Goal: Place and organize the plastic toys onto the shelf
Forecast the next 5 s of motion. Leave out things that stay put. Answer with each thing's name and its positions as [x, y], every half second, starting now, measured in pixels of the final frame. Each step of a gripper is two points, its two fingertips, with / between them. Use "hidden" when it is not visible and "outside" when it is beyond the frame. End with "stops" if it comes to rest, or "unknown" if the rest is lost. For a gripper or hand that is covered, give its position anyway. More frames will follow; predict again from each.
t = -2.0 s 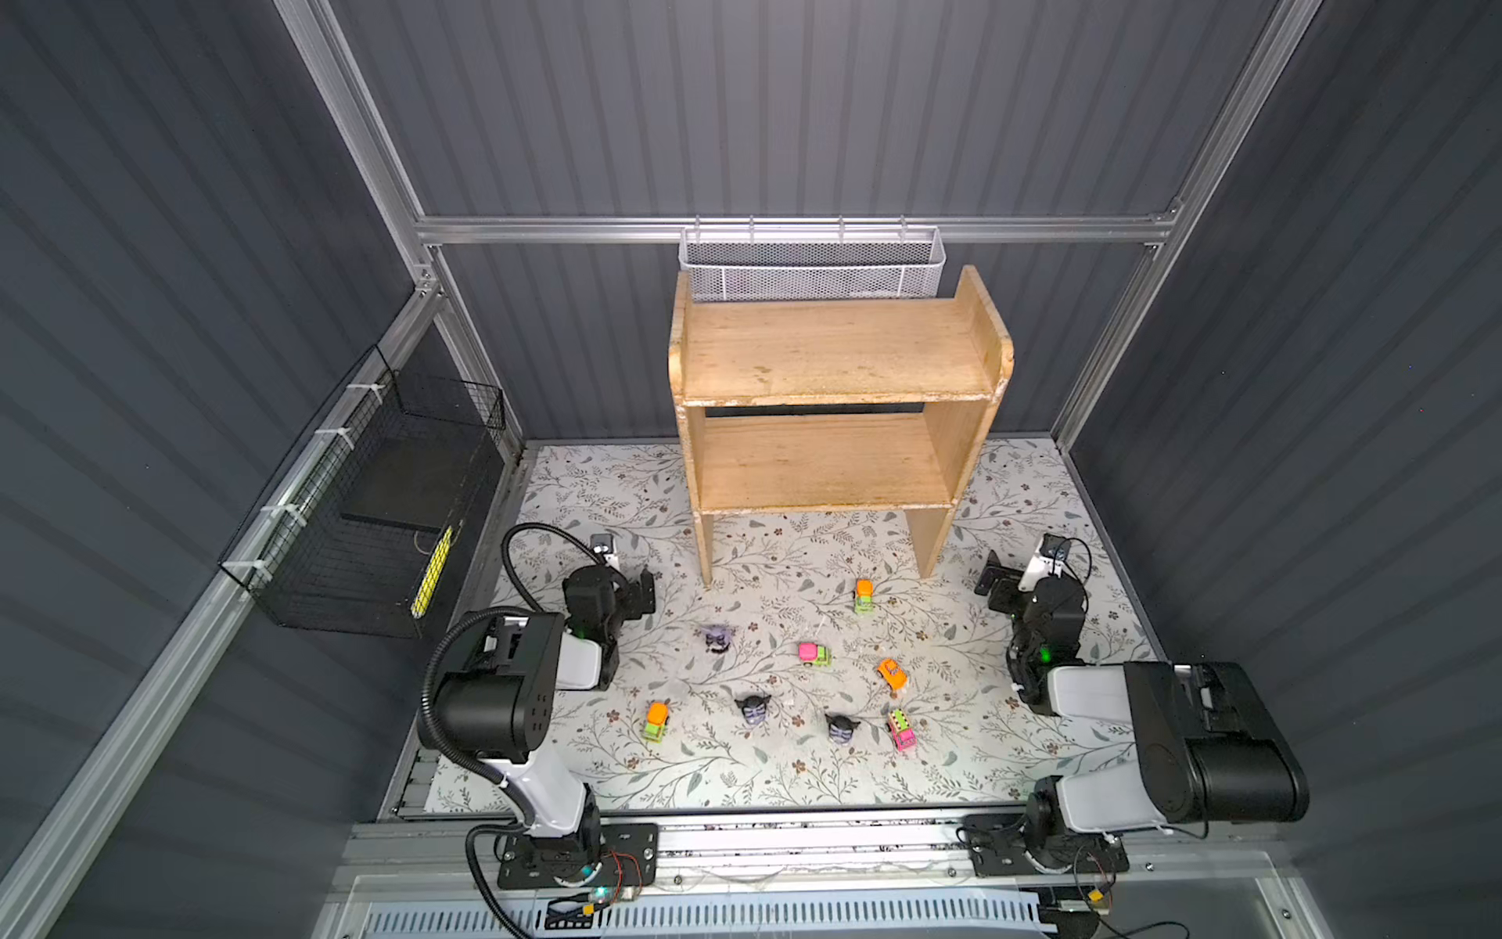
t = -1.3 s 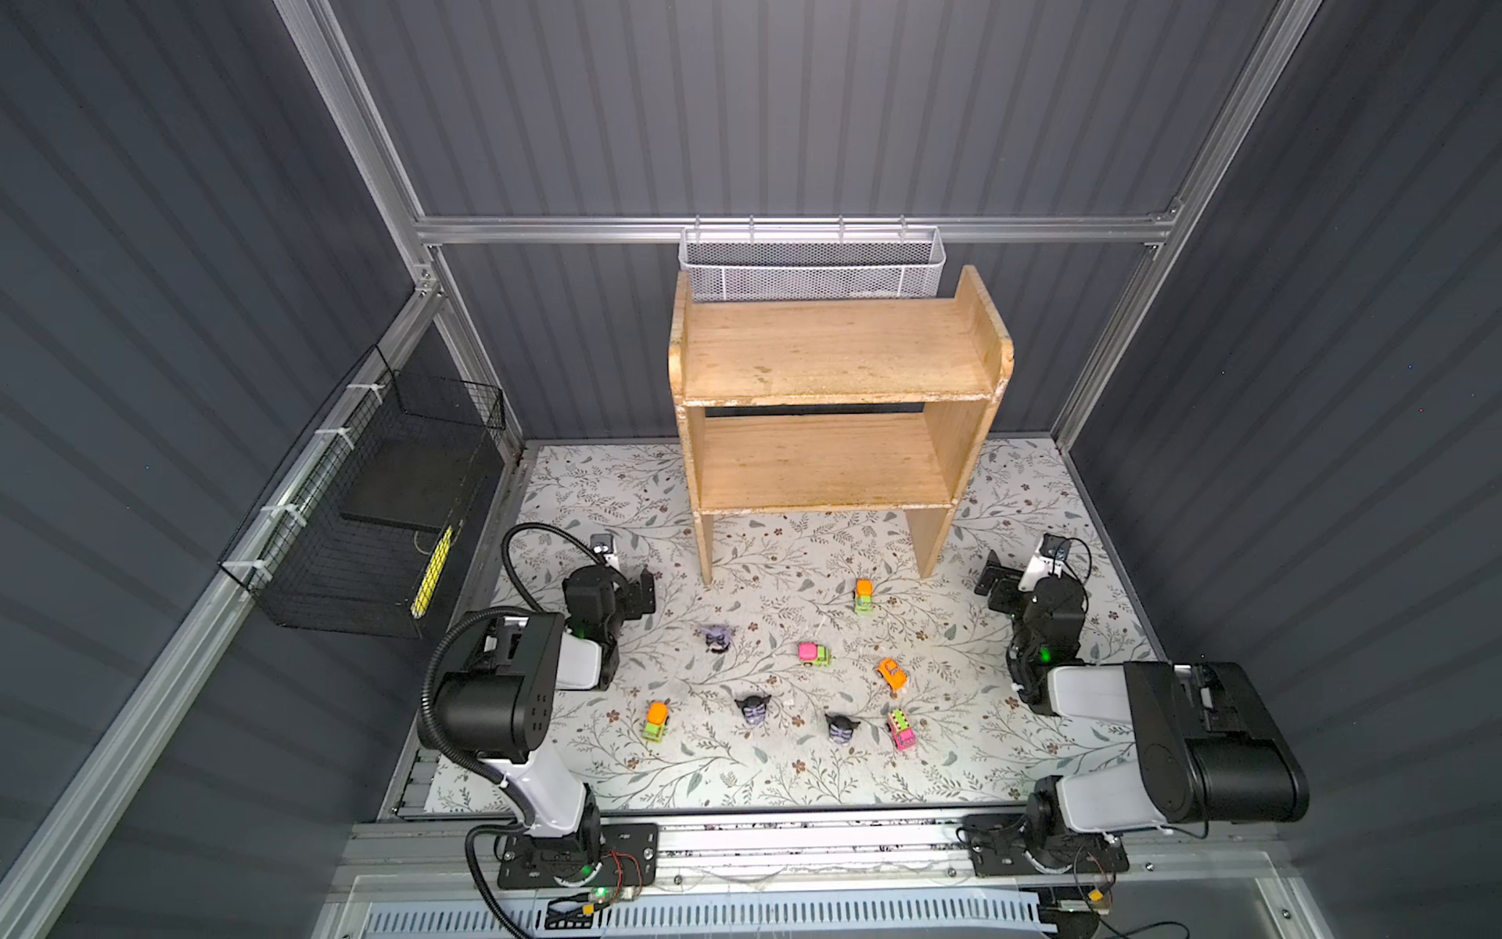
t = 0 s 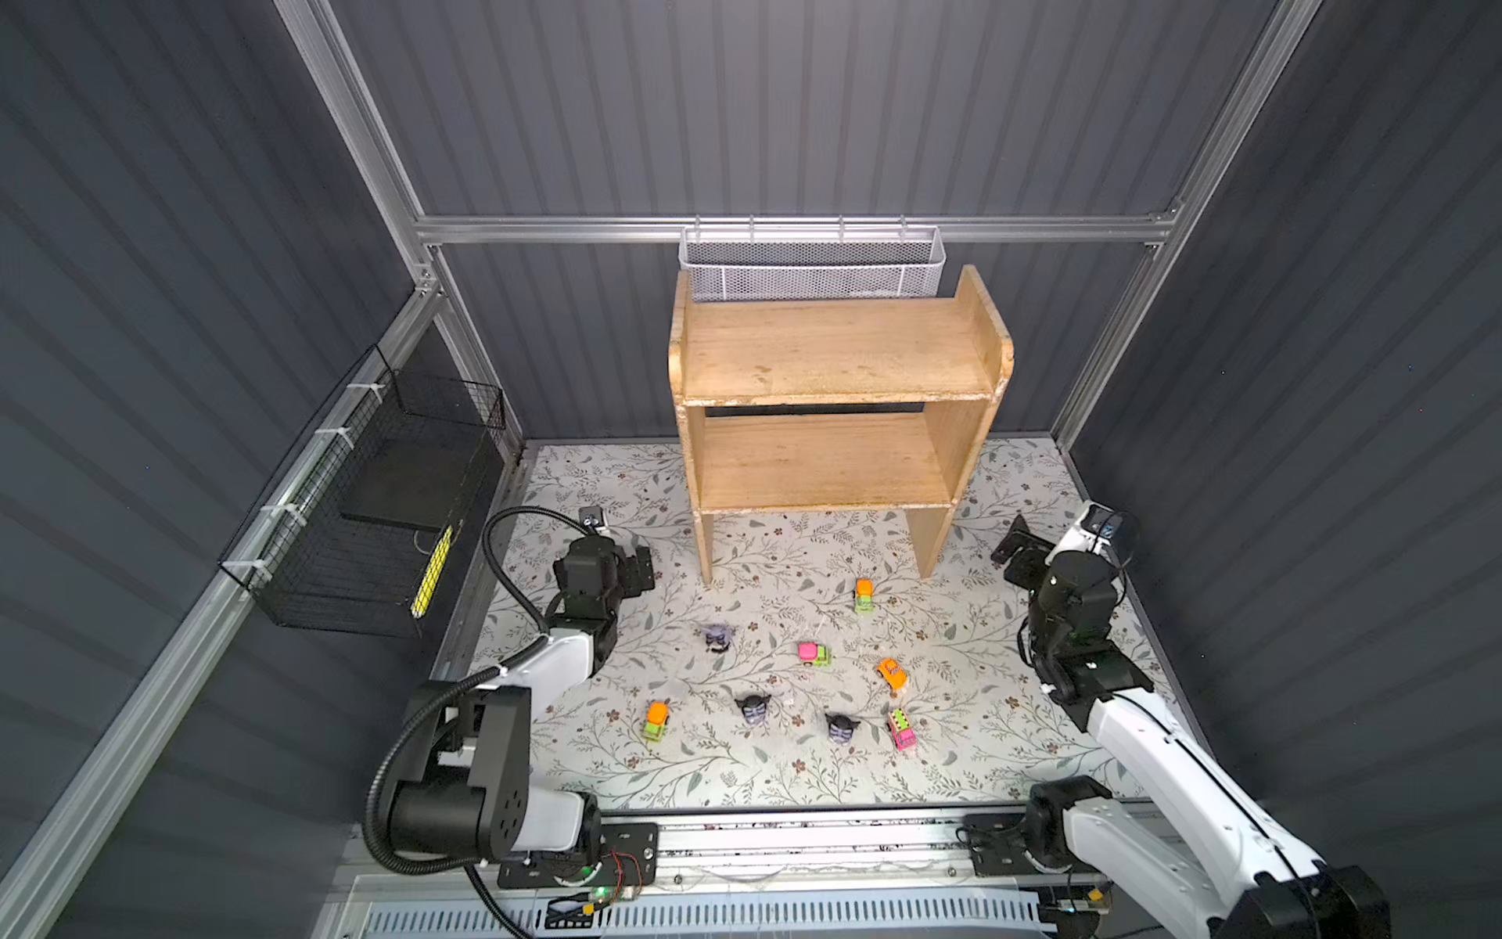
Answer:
robot's left gripper: [584, 557]/[641, 549] [605, 573]/[665, 562] [640, 615]/[699, 608] [643, 620]/[707, 619] [621, 624]/[688, 621] [612, 628]/[679, 622] stops
robot's right gripper: [1018, 519]/[1081, 545] [932, 589]/[995, 599] [896, 631]/[960, 632] [853, 691]/[920, 681] [819, 723]/[887, 717] [830, 726]/[889, 726] [813, 723]/[868, 723] [815, 716]/[866, 719] [819, 718]/[866, 720] stops

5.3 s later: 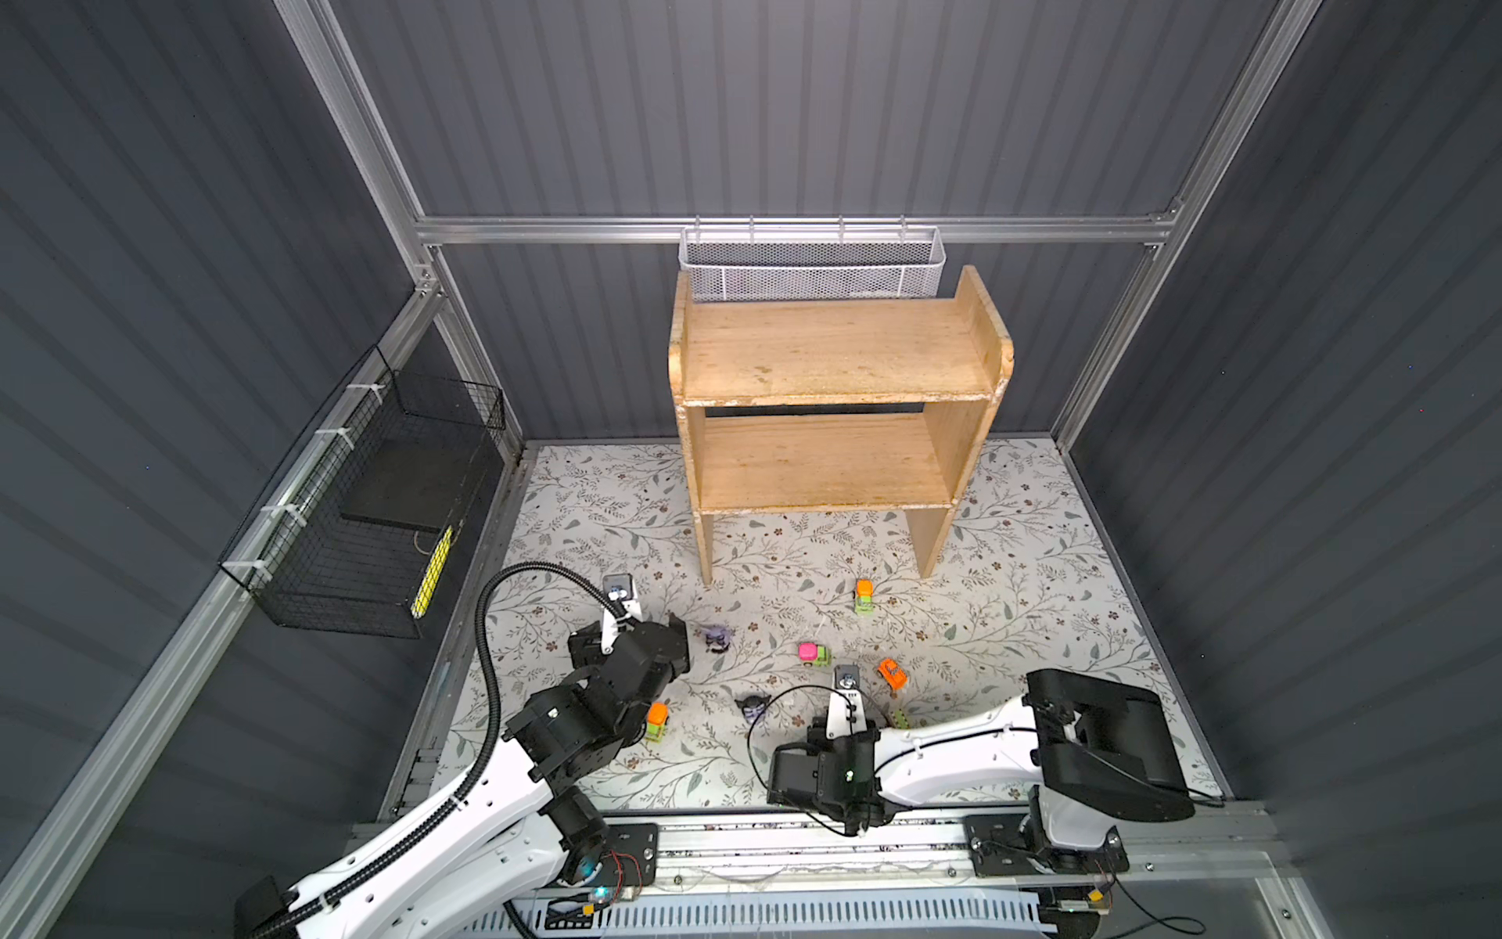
robot's left gripper: [604, 625]/[672, 618] [604, 625]/[672, 618] [605, 623]/[673, 617] [608, 622]/[676, 616] [631, 625]/[697, 624] [658, 610]/[722, 617] stops
robot's right gripper: [824, 717]/[852, 717] [828, 718]/[852, 718] [829, 714]/[851, 712] [829, 691]/[851, 685] [836, 642]/[857, 635] [812, 584]/[833, 577] [790, 539]/[810, 530] [777, 516]/[796, 506] [765, 498]/[783, 487] [751, 491]/[768, 481] [741, 487]/[759, 476]

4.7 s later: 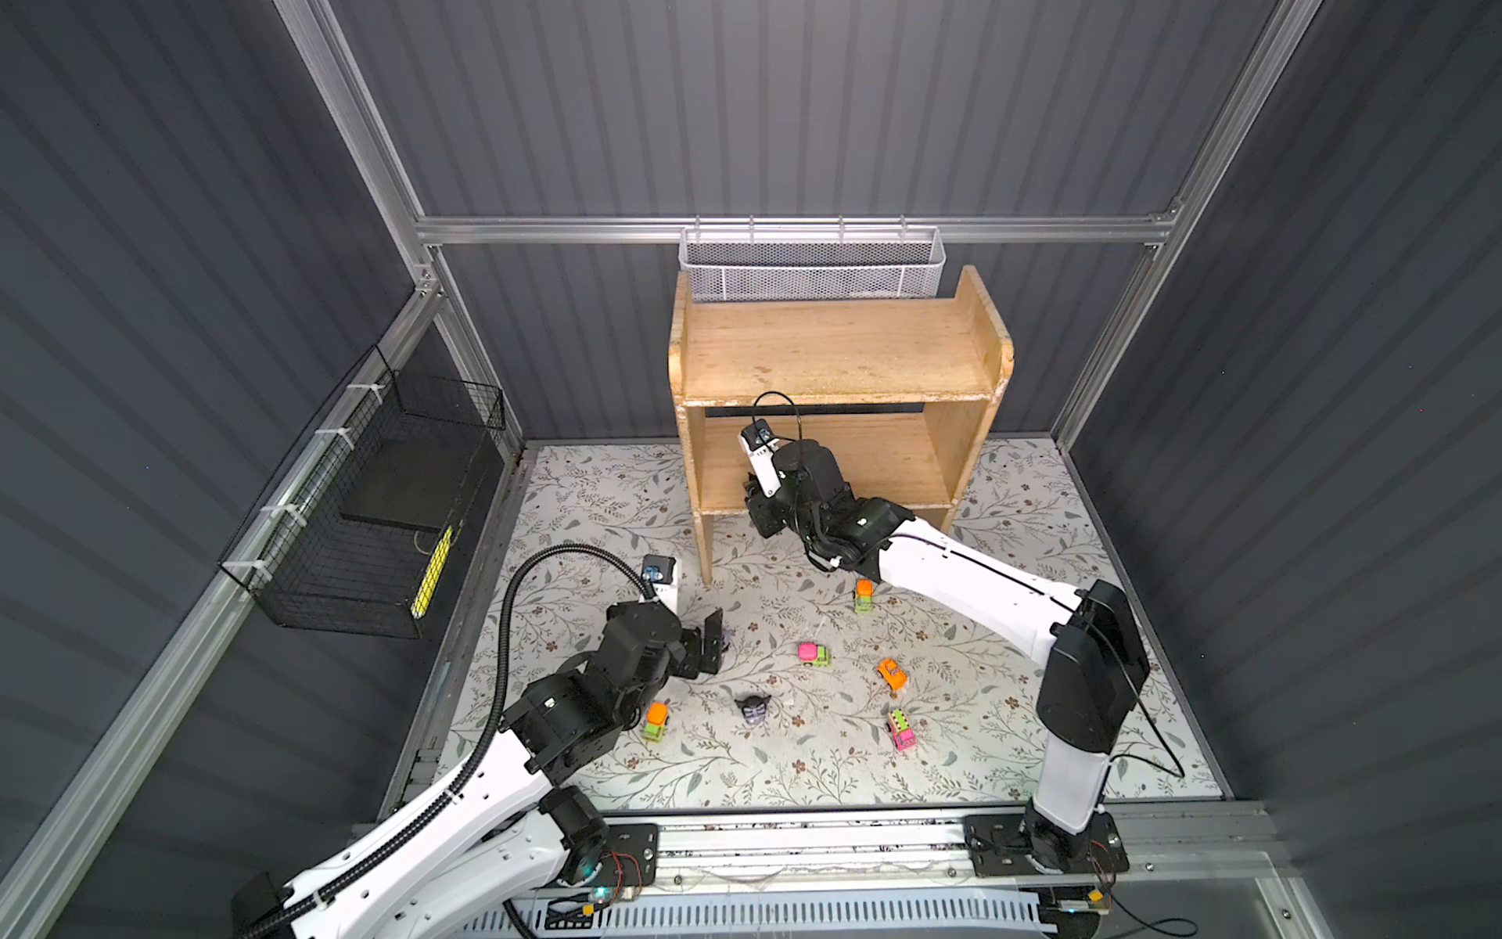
robot's right gripper: [745, 486]/[763, 475] [739, 484]/[756, 473] [729, 482]/[746, 471] [723, 480]/[740, 469] [719, 479]/[736, 466] [716, 482]/[739, 466] [714, 484]/[742, 465] [712, 485]/[747, 462] [711, 488]/[753, 462] [720, 497]/[763, 470] [730, 503]/[774, 478]

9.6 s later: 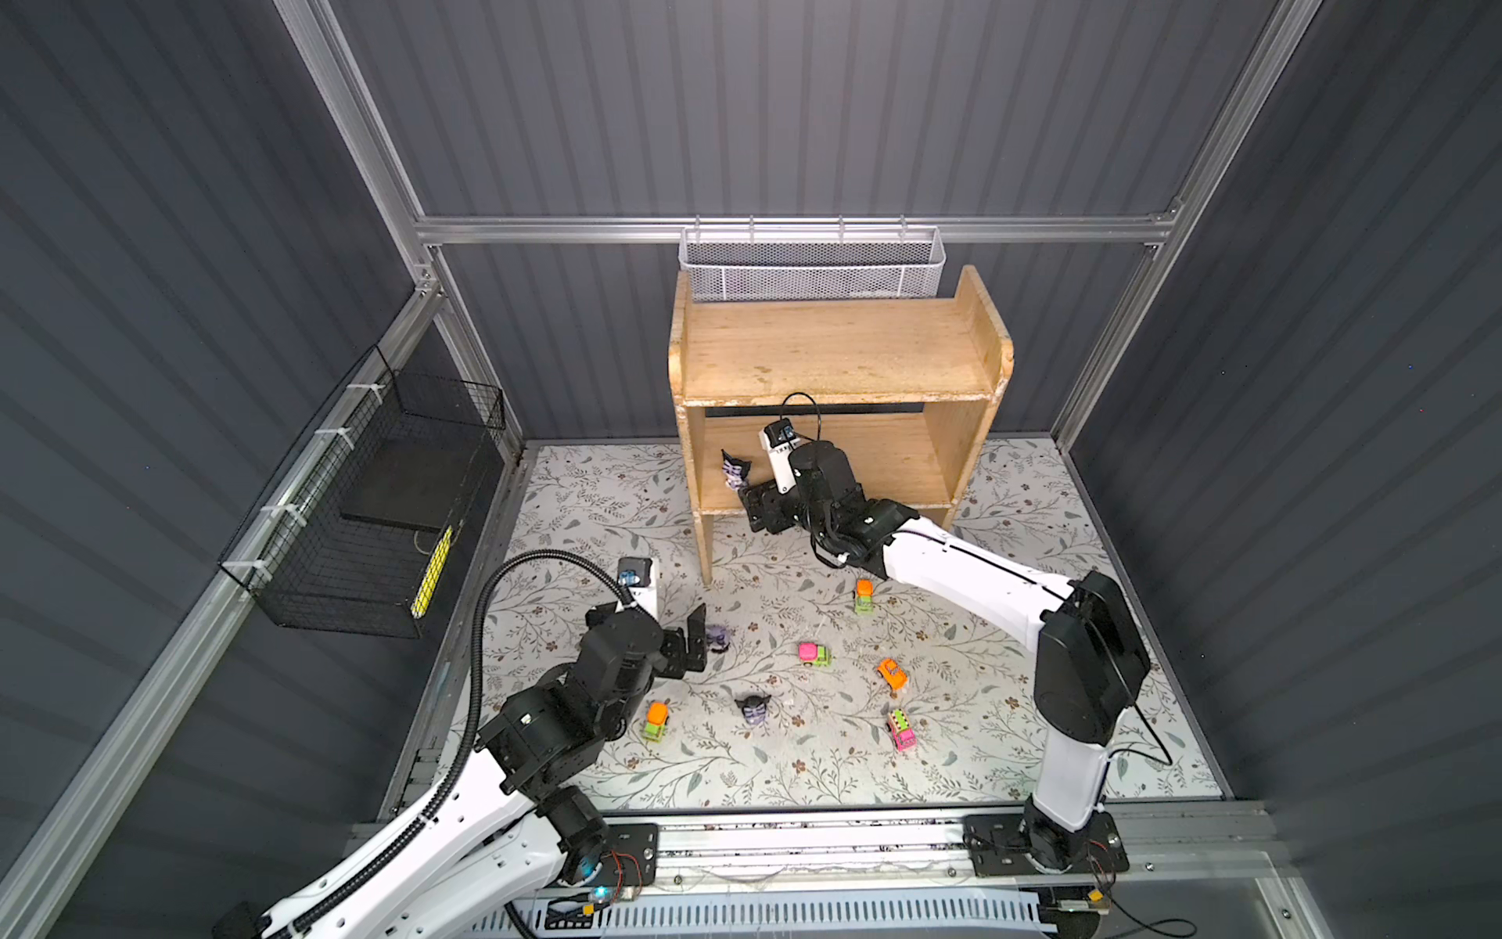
robot's left gripper: [637, 601]/[704, 609] [637, 601]/[704, 609] [637, 601]/[704, 609] [637, 601]/[704, 609] [637, 602]/[704, 609] [636, 605]/[703, 612] [630, 618]/[696, 619] [632, 660]/[692, 657] [632, 670]/[689, 662] [626, 675]/[685, 666] [618, 675]/[677, 663]
robot's right gripper: [737, 495]/[784, 475] [734, 494]/[780, 474] [738, 491]/[785, 471] [739, 488]/[786, 469] [745, 483]/[792, 466] [747, 498]/[796, 478] [748, 555]/[800, 534] [767, 659]/[820, 640] [753, 704]/[803, 687] [732, 711]/[783, 693] [731, 711]/[781, 694]

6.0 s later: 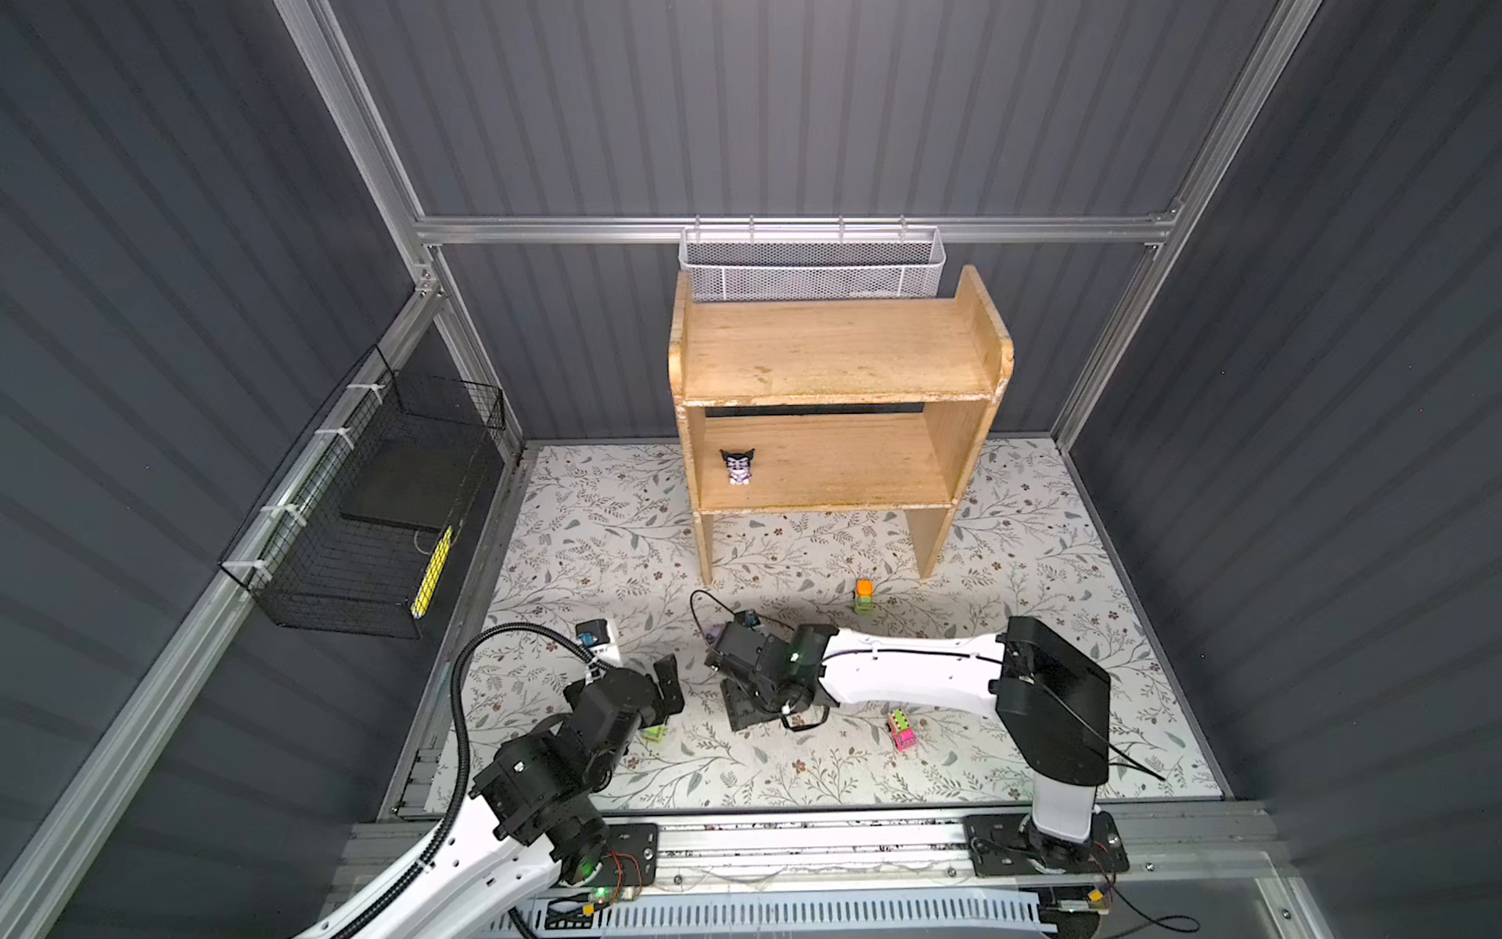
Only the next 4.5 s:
robot's left gripper: [614, 674]/[674, 660] [613, 674]/[674, 660] [612, 673]/[673, 660] [611, 673]/[672, 658] [614, 671]/[675, 659] [633, 650]/[695, 645] [651, 628]/[714, 628] [657, 615]/[720, 616] stops
robot's right gripper: [731, 710]/[771, 698] [734, 711]/[769, 700] [736, 711]/[765, 702] [745, 709]/[768, 700] [760, 689]/[782, 679] [794, 620]/[817, 611] [812, 542]/[835, 533] [799, 509]/[821, 501] stops

